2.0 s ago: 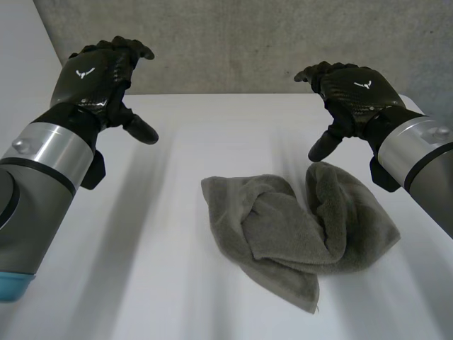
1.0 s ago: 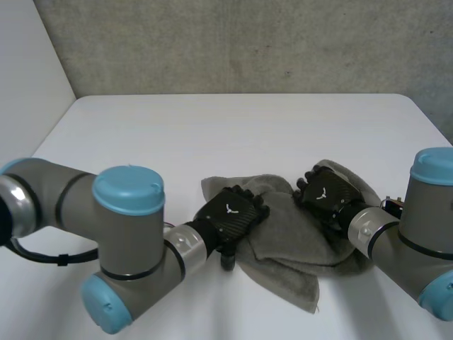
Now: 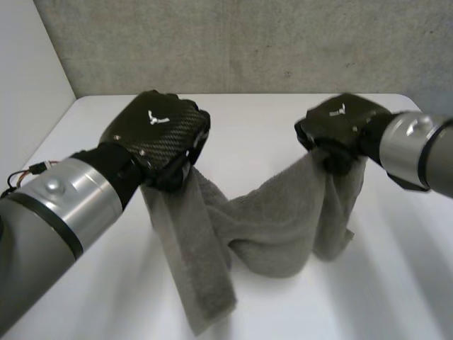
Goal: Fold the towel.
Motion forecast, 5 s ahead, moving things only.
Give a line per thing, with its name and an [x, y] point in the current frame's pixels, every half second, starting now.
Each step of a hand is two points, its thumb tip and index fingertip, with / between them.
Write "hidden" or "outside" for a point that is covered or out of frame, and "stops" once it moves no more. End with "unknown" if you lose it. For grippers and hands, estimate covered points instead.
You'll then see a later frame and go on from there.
grey towel: [251, 228] [243, 200] [240, 199] [238, 199] [226, 200] [209, 202] [196, 202] [197, 192] [211, 175] [216, 177] [204, 176]
left robot hand: [181, 180]/[197, 154] [163, 182]/[177, 144] [166, 207]/[184, 162] [176, 200]/[189, 174] [151, 186]/[160, 167] [102, 169]/[109, 149] [89, 145]/[94, 125] [103, 121]/[109, 101] [124, 117]/[132, 99] [132, 167]/[141, 147] [72, 151]/[80, 139]
right robot hand: [327, 164]/[304, 144] [306, 170]/[278, 117] [327, 206]/[294, 151] [336, 215]/[310, 164] [319, 220]/[296, 173] [286, 224]/[263, 178] [257, 212]/[240, 181] [268, 149]/[253, 130] [276, 124]/[259, 105] [263, 195]/[245, 177] [292, 204]/[280, 183]

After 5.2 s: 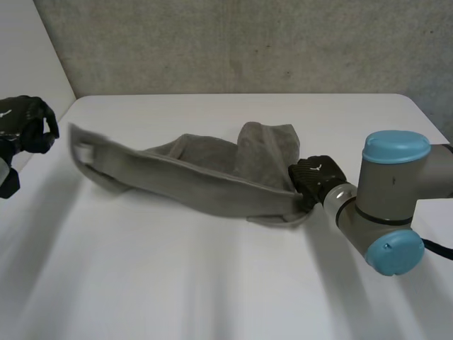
grey towel: [200, 175] [214, 181] [218, 184] [219, 184] [219, 178] [215, 122] [210, 53] [220, 106] [232, 162] [234, 162] [236, 160]
left robot hand: [49, 145]/[56, 136] [99, 167]/[112, 125] [172, 195]/[182, 139] [193, 206]/[197, 160] [157, 167]/[162, 143] outside outside [144, 166]/[159, 145] [142, 187]/[155, 166] [142, 199]/[154, 179] [149, 205]/[164, 168]
right robot hand: [304, 208]/[294, 186] [301, 197]/[287, 178] [296, 205]/[280, 187] [296, 213]/[280, 194] [302, 190]/[285, 169] outside outside [272, 170]/[251, 150] [294, 204]/[276, 182] [327, 199]/[310, 177] [341, 185]/[325, 164]

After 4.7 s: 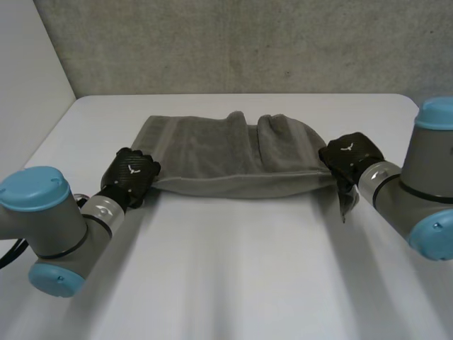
grey towel: [235, 159] [236, 161] [236, 160] [235, 147] [221, 170] [214, 181] [218, 178] [224, 181] [227, 181] [225, 183] [224, 184]
left robot hand: [142, 200]/[154, 180] [154, 209]/[170, 160] [149, 199]/[157, 166] [115, 159]/[120, 143] [99, 158]/[107, 141] [101, 150]/[111, 133] [116, 145]/[127, 113] [110, 158]/[127, 106] [110, 169]/[128, 116] [111, 175]/[129, 122] [112, 179]/[131, 126]
right robot hand: [341, 184]/[325, 163] [341, 186]/[326, 165] [341, 186]/[324, 166] [352, 164]/[337, 144] [344, 167]/[324, 148] [326, 159]/[304, 143] [316, 148]/[293, 125] [333, 145]/[303, 109] [333, 144]/[303, 104] [329, 159]/[298, 114] [329, 174]/[300, 126]

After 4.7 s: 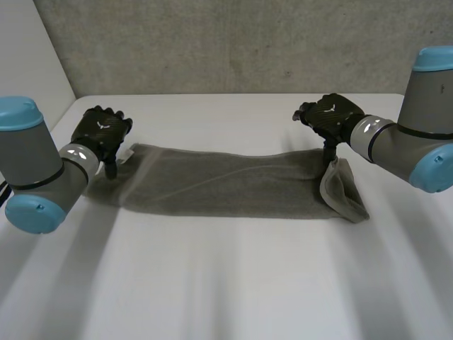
grey towel: [224, 183] [224, 184] [224, 184] [227, 183] [234, 182] [234, 182] [235, 181] [243, 180] [256, 178] [235, 193] [229, 197]
left robot hand: [111, 177]/[130, 124] [113, 181]/[131, 128] [115, 185]/[133, 131] [116, 188]/[134, 134] [116, 189]/[134, 135] [114, 190]/[132, 135] [115, 191]/[132, 137] [115, 191]/[134, 135] [113, 191]/[131, 135] [115, 193]/[135, 135] [165, 219]/[187, 171]
right robot hand: [327, 165]/[295, 118] [330, 181]/[303, 132] [333, 196]/[311, 147] [342, 200]/[326, 151] [361, 187]/[349, 139] [356, 207]/[340, 159] [367, 209]/[361, 168] [379, 188]/[376, 169] [316, 132]/[305, 111] [250, 188]/[225, 150] [293, 220]/[263, 168]

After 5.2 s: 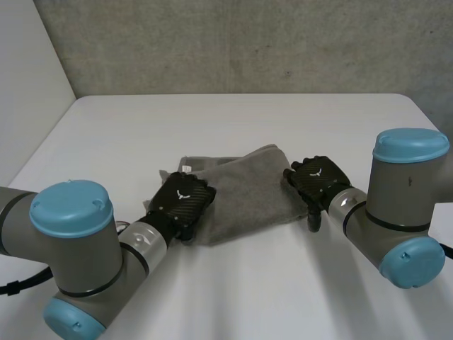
grey towel: [229, 197] [229, 195] [226, 191] [228, 189] [229, 189] [233, 190] [219, 193] [210, 196] [212, 200] [210, 202] [208, 205]
left robot hand: [189, 236]/[212, 195] [177, 239]/[200, 204] [179, 231]/[201, 195] [183, 226]/[206, 190] [177, 232]/[201, 195] [159, 213]/[181, 157] [149, 195]/[162, 135] [161, 179]/[167, 120] [193, 173]/[200, 116] [182, 199]/[190, 144] [173, 220]/[182, 167]
right robot hand: [314, 229]/[287, 174] [313, 232]/[285, 178] [312, 233]/[285, 179] [312, 233]/[285, 179] [307, 227]/[283, 183] [309, 218]/[289, 185] [236, 225]/[215, 199] [207, 215]/[183, 178] [257, 185]/[231, 121] [245, 199]/[223, 141] [235, 211]/[217, 156]

